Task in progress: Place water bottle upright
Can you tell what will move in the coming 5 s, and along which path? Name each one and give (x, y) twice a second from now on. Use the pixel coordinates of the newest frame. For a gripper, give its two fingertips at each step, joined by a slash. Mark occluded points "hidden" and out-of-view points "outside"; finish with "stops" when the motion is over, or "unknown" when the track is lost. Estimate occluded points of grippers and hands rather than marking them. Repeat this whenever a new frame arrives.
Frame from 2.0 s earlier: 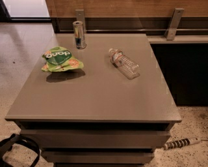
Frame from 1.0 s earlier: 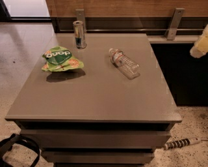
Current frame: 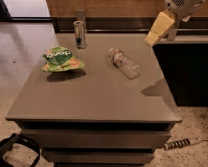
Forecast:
robot gripper with yellow fingers: (147, 46)/(185, 21) (138, 51)/(173, 30) (136, 52)/(171, 33) (126, 54)/(162, 34) (114, 60)/(151, 40) (110, 61)/(146, 42) (107, 59)/(140, 41) (107, 59)/(140, 42) (107, 60)/(140, 43) (108, 60)/(141, 45) (108, 62)/(139, 47)

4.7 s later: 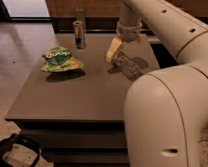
clear plastic water bottle: (125, 64) (125, 64) (125, 64) (125, 64) (124, 63) (124, 63) (124, 61) (127, 57) (131, 52) (135, 48) (137, 44)
robot gripper with yellow fingers: (108, 61)/(141, 45) (107, 63)/(139, 48) (109, 65)/(135, 52) (113, 67)/(131, 56) (115, 67)/(129, 58) (115, 66)/(128, 58) (116, 65)/(128, 56) (117, 61)/(128, 53) (121, 57)/(131, 48) (125, 52)/(134, 43) (127, 48)/(134, 39)

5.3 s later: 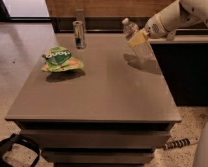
clear plastic water bottle: (138, 41) (139, 38) (136, 38) (131, 39) (129, 40) (125, 40) (124, 40) (123, 41) (125, 43) (126, 45) (127, 46)
robot gripper with yellow fingers: (128, 45)/(134, 36) (129, 42)/(135, 33) (127, 43)/(132, 33) (123, 44)/(128, 34) (120, 45)/(125, 36) (117, 45)/(122, 35) (116, 45)/(121, 35) (116, 45)/(120, 35) (118, 48)/(121, 37) (119, 49)/(123, 38) (121, 50)/(124, 39)

